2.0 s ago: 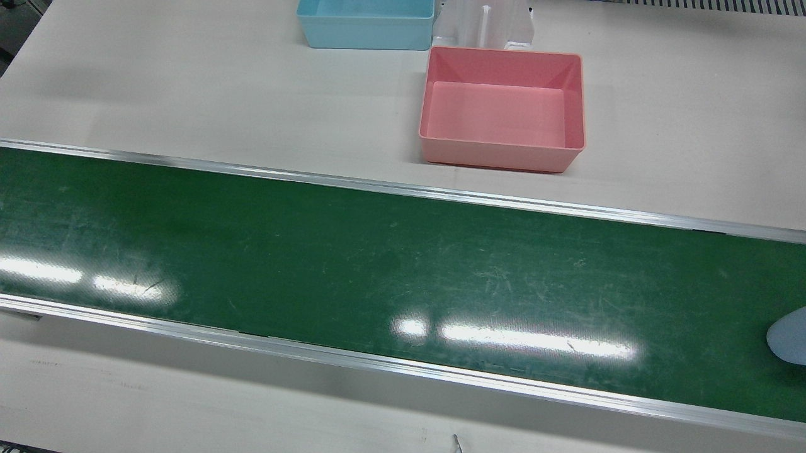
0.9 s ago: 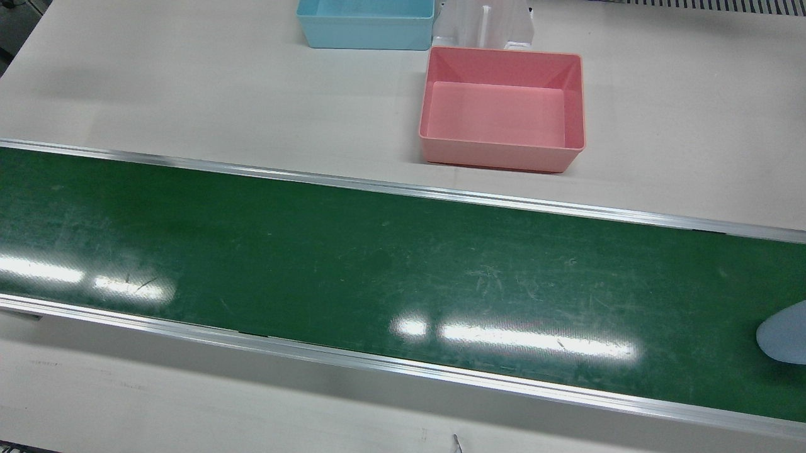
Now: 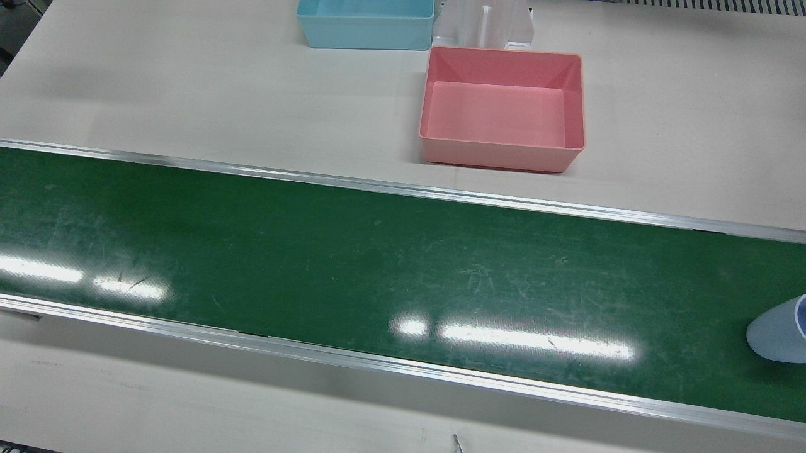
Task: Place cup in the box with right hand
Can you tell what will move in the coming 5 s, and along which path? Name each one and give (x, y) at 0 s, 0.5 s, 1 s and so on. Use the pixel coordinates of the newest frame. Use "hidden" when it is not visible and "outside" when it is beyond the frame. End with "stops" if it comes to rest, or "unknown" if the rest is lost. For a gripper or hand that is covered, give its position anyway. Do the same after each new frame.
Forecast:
light blue plastic cup: (805, 326) (801, 325) (796, 325) (791, 324) (786, 324) (780, 323) (776, 322) (771, 322) (766, 321) (761, 320) (757, 319)

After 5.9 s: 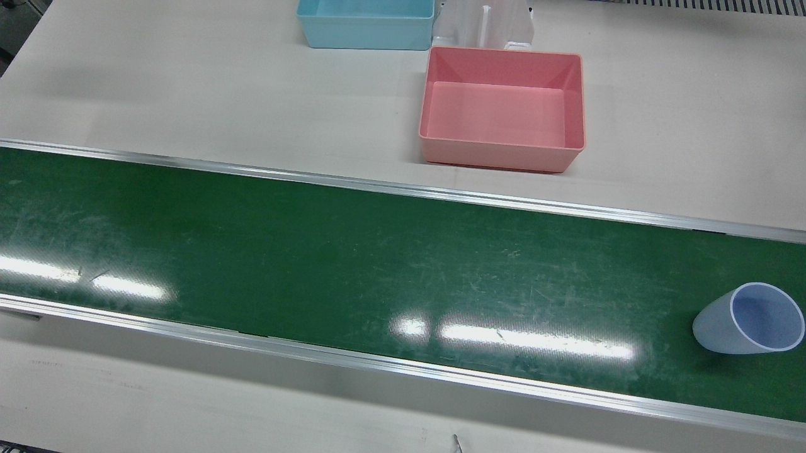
light blue plastic cup: (749, 318) (745, 318) (740, 317) (736, 317) (731, 316) (727, 315) (723, 315) (718, 314) (714, 313) (710, 313) (706, 313)

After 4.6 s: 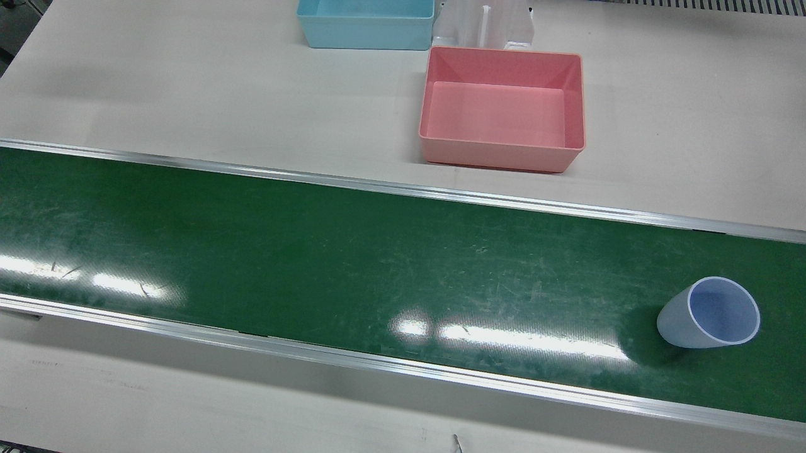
light blue plastic cup: (709, 313) (705, 313) (701, 312) (698, 311) (693, 310) (687, 310) (682, 309) (677, 308) (671, 307) (666, 307) (660, 306)

